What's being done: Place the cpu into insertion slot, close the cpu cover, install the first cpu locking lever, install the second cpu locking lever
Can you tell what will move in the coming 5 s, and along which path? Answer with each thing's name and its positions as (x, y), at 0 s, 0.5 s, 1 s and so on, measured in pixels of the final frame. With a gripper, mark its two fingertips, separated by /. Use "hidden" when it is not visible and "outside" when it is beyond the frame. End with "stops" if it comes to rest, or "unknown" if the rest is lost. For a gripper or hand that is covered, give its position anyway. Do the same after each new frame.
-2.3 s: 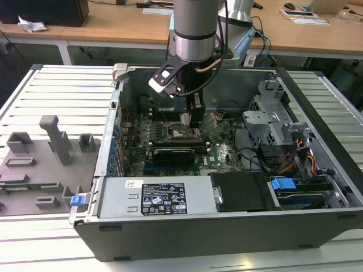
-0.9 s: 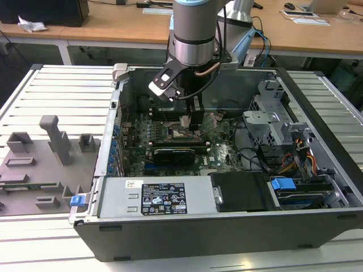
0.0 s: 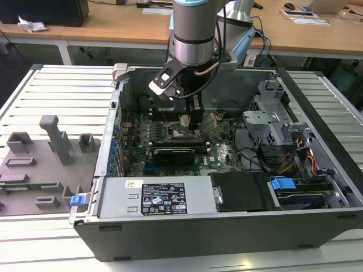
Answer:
square silver CPU: (189, 121) (189, 121) (189, 120) (189, 120) (187, 122) (185, 123) (184, 125) (183, 126) (183, 128) stops
gripper: (193, 129)/(190, 117) (193, 129)/(190, 117) (192, 129)/(190, 117) (192, 129)/(189, 117) (189, 130)/(188, 118) (186, 131)/(185, 120) (185, 133)/(184, 122) (185, 135)/(184, 124) (184, 137)/(183, 125) stops

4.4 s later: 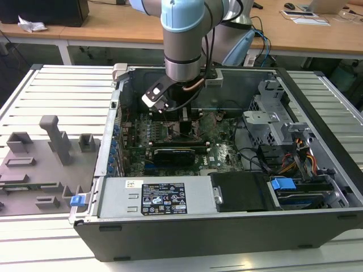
gripper: (184, 137)/(182, 125) (184, 138)/(182, 126) (184, 139)/(182, 126) (184, 139)/(182, 126) (184, 138)/(182, 125) (184, 135)/(183, 125) (184, 132)/(183, 126) (183, 129)/(183, 129) stops

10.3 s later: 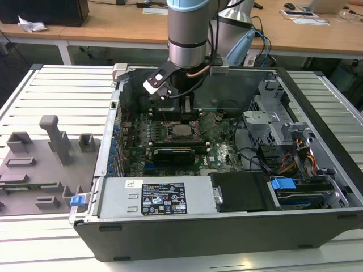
gripper: (185, 123)/(185, 123) (185, 122)/(185, 121) (185, 121)/(185, 121) (186, 119)/(186, 119) (186, 119)/(186, 119) (186, 116)/(186, 116) (189, 116)/(189, 115) (192, 116)/(192, 115) (194, 116)/(194, 115) stops

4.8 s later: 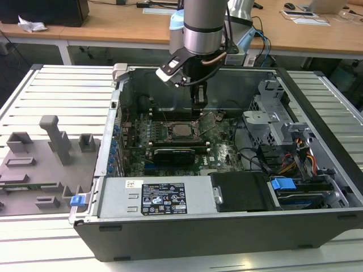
gripper: (196, 115)/(196, 115) (196, 113)/(196, 113) (198, 113)/(198, 113) (200, 113)/(200, 113) (203, 113)/(203, 113) (205, 113)/(205, 113) (208, 113)/(208, 113) (211, 113)/(211, 113) (213, 114)/(213, 114) (218, 115)/(218, 115) (222, 116)/(222, 116)

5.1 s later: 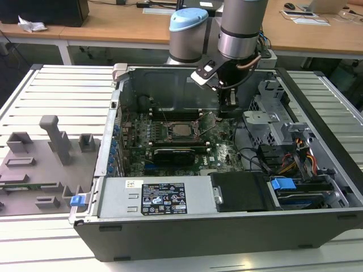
gripper: (222, 117)/(222, 116) (222, 119)/(222, 119) (220, 119)/(220, 119) (217, 119)/(216, 119) (215, 119)/(215, 119) (215, 119)/(215, 119) stops

